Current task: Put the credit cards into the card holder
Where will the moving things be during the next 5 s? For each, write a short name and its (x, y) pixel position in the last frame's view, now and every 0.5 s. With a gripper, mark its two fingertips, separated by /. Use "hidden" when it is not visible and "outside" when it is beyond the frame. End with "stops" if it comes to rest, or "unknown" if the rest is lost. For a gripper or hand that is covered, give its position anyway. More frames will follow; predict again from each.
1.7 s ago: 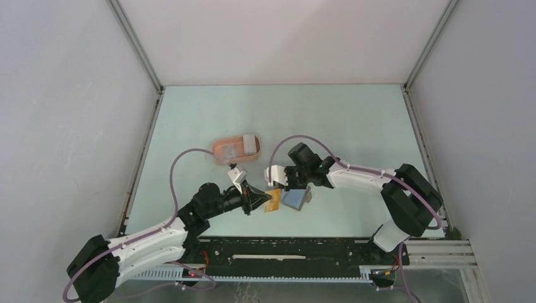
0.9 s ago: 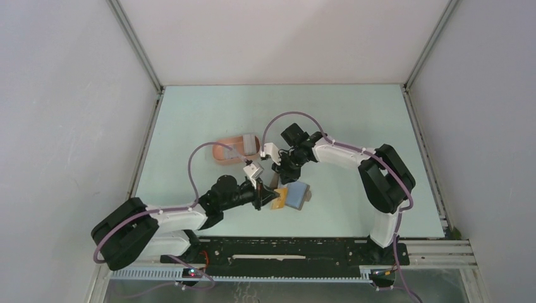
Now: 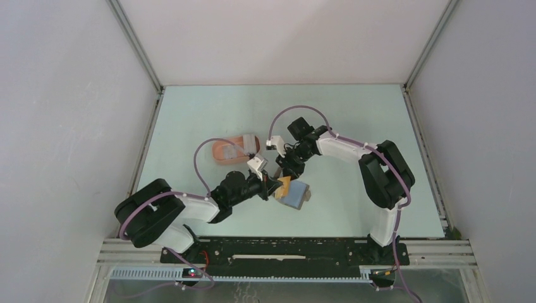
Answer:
robot's left gripper: (281, 181)/(281, 181) (277, 178)/(277, 178) (277, 175)/(277, 175) (276, 174)/(276, 174) (278, 175)/(278, 175) (279, 175)/(279, 175) (280, 174)/(280, 174) (285, 172)/(285, 172) stops
robot's right gripper: (284, 182)/(285, 179) (296, 171)/(297, 168) (299, 199)/(297, 195) stops

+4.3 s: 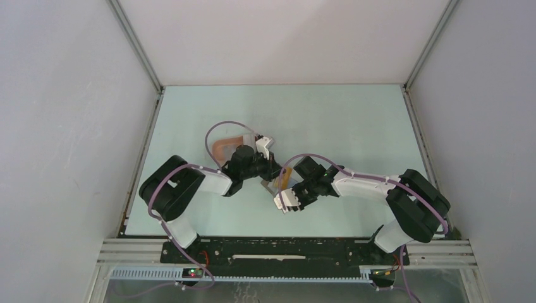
orange credit card: (284, 178) (285, 177) (285, 177) (283, 179) (281, 181) (279, 183) (279, 183) (280, 186) (282, 187) stops
robot's left gripper: (285, 171)/(285, 171) (286, 169)/(286, 169) (285, 170)/(285, 170) (283, 177)/(283, 177) (281, 180)/(281, 180) (278, 176)/(278, 176) (277, 175)/(277, 175) (280, 178)/(280, 178) (281, 181)/(281, 181) (283, 185)/(283, 185) (283, 187)/(283, 187)

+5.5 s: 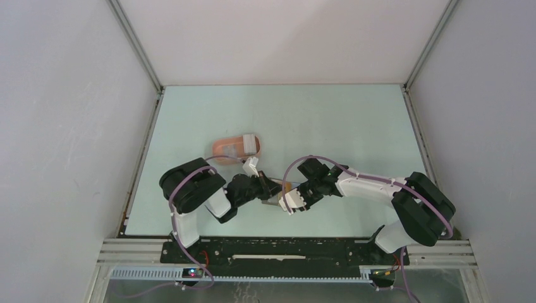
robot's right gripper: (305, 200)/(301, 194) (305, 200)/(301, 194) (305, 200)/(301, 194) (305, 201)/(300, 194) (302, 199)/(298, 190) (287, 205)/(286, 204) (275, 198)/(275, 198) stops

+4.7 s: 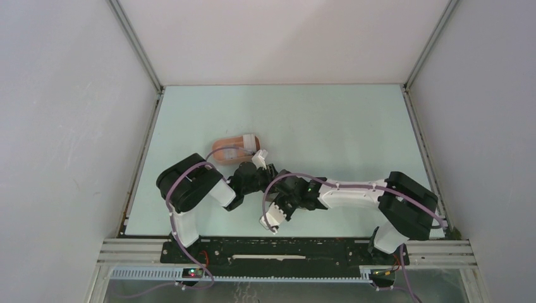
robot's right gripper: (278, 201)/(278, 201) (281, 197)/(281, 197) (288, 195)/(288, 195) (298, 196)/(295, 190) (298, 186)/(299, 183) (303, 187)/(306, 186) (304, 191)/(308, 191) (301, 186)/(303, 187) stops

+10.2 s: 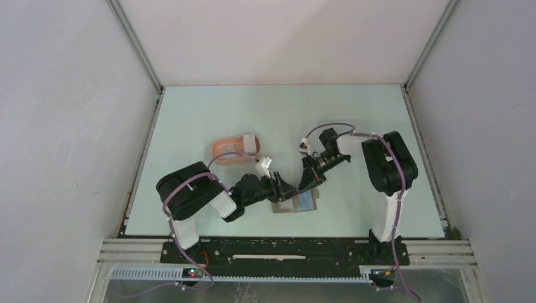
robot's left gripper: (294, 191)/(300, 191) (294, 190)/(299, 189) (291, 191)/(294, 190) (287, 193)/(290, 192) (285, 195)/(288, 194) (275, 188)/(280, 188) (226, 154)/(247, 156) (227, 146)/(246, 141) (235, 140)/(252, 133) (241, 146)/(257, 140) (245, 147)/(259, 143)
robot's right gripper: (298, 191)/(299, 191) (302, 186)/(303, 186) (299, 186)/(300, 186) (295, 192)/(295, 192) (295, 195)/(295, 195) (295, 192)/(295, 192) (301, 159)/(308, 140) (299, 164)/(304, 151) (302, 165)/(307, 156) stops

